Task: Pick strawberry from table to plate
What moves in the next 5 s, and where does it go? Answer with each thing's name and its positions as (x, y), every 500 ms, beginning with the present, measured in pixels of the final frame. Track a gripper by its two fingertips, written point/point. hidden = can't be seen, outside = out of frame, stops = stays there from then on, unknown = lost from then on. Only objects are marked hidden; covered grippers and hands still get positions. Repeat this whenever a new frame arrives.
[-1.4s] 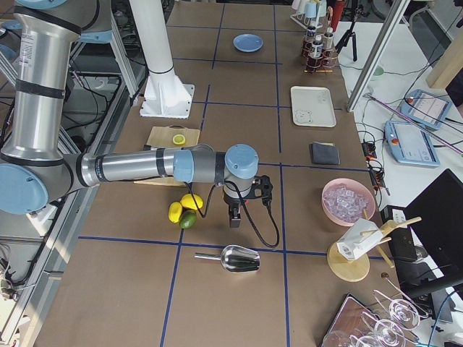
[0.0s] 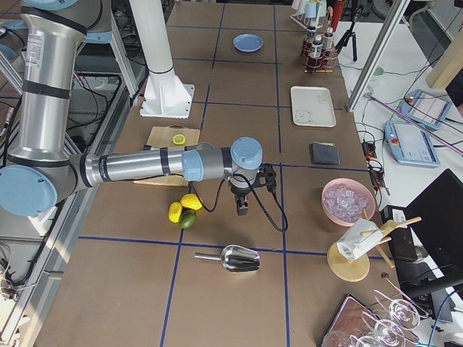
blue plate: (248, 43) (248, 43) (248, 43) (248, 43) (250, 46) (250, 55) (246, 73) (242, 92) (240, 102) stops
robot's left gripper: outside (255, 10)/(251, 14) (250, 30)/(248, 35) (248, 35)/(245, 39) (248, 39)/(247, 40) (253, 44)/(253, 44) (247, 71)/(247, 72) (238, 90)/(238, 91) (237, 93)/(237, 93) (238, 89)/(239, 91) (239, 82)/(240, 84)
robot's right gripper: (236, 187)/(240, 210) (238, 183)/(243, 205) (237, 183)/(243, 205) (238, 183)/(243, 205) (240, 179)/(246, 201) (241, 179)/(246, 201) (240, 182)/(245, 203) (239, 183)/(245, 205) (239, 183)/(245, 205) (239, 181)/(244, 202) (246, 184)/(247, 203)

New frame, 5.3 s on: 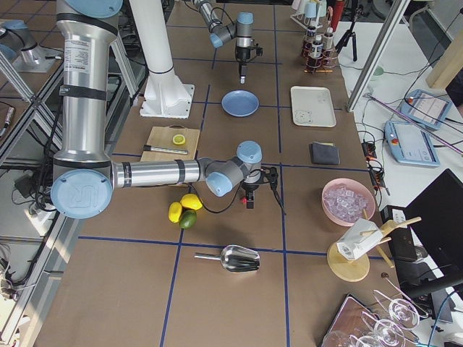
red strawberry: (243, 200) (243, 200) (244, 196) (246, 182) hidden hidden (242, 98) (240, 101) (239, 104) hidden hidden
robot's left gripper: (239, 82)/(240, 84) (239, 82)/(240, 84) (239, 82)/(241, 84) (240, 82)/(241, 84) (246, 68)/(247, 69) (257, 38)/(258, 38) (258, 26)/(258, 27) (258, 25)/(258, 27) (258, 26)/(258, 27) (258, 26)/(258, 27) (256, 23)/(254, 25)
robot's right gripper: (250, 188)/(250, 206) (247, 192)/(247, 210) (246, 193)/(245, 209) (243, 191)/(243, 197) (253, 141)/(252, 147) (246, 103)/(244, 108) (241, 97)/(239, 102) (240, 101)/(238, 105) (239, 103)/(237, 108) (241, 96)/(235, 108) (247, 90)/(240, 104)

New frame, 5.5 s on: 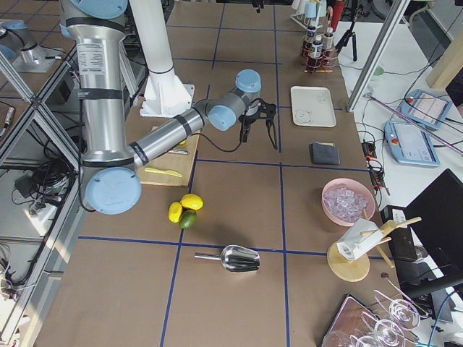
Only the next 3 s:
robot's left gripper: (260, 9)/(257, 14) outside outside stops
robot's right gripper: (249, 123)/(245, 141) (244, 169)/(245, 191) (234, 194)/(237, 217) stops

